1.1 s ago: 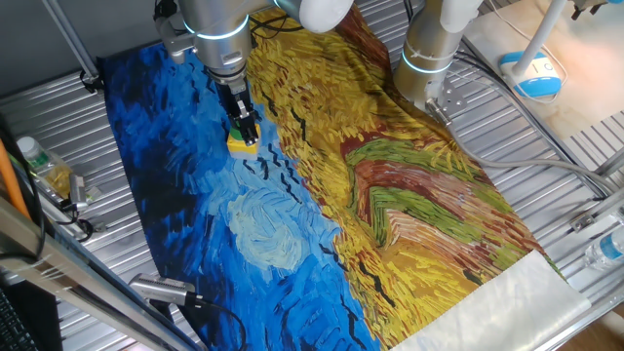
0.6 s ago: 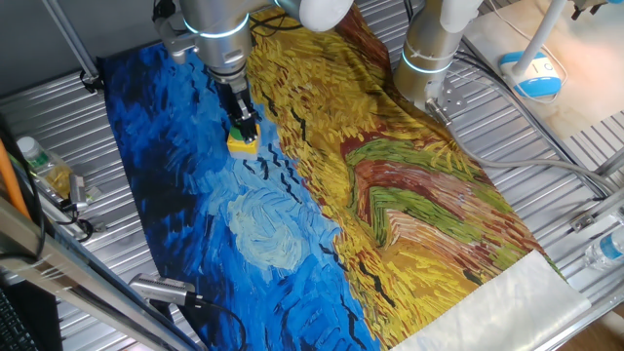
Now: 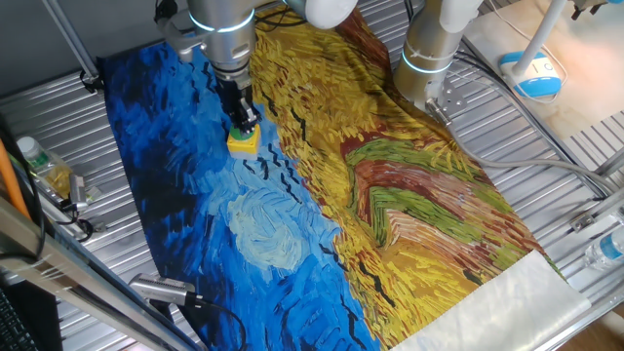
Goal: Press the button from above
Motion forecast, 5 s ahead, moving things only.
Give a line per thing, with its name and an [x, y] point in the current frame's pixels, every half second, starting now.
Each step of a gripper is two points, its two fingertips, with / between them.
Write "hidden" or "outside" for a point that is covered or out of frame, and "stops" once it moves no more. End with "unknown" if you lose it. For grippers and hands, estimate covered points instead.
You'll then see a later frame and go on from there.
robot gripper: [245, 134]/[252, 131] [243, 130]/[250, 127] [243, 132]/[250, 129] [244, 135]/[251, 132] [241, 132]/[247, 129] [242, 124]/[249, 121] [244, 120]/[251, 117] [246, 118]/[253, 115] stops

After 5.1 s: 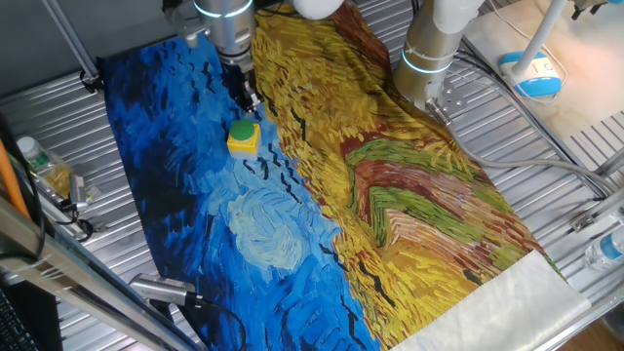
robot gripper: [249, 113]/[255, 110] [252, 111]/[259, 108] [253, 110]/[260, 107] [243, 115]/[250, 112] [239, 120]/[246, 117] [241, 124]/[248, 121] [243, 127]/[250, 124] [244, 129]/[251, 126] [244, 127]/[251, 124] [242, 118]/[249, 115] [240, 106]/[246, 103]

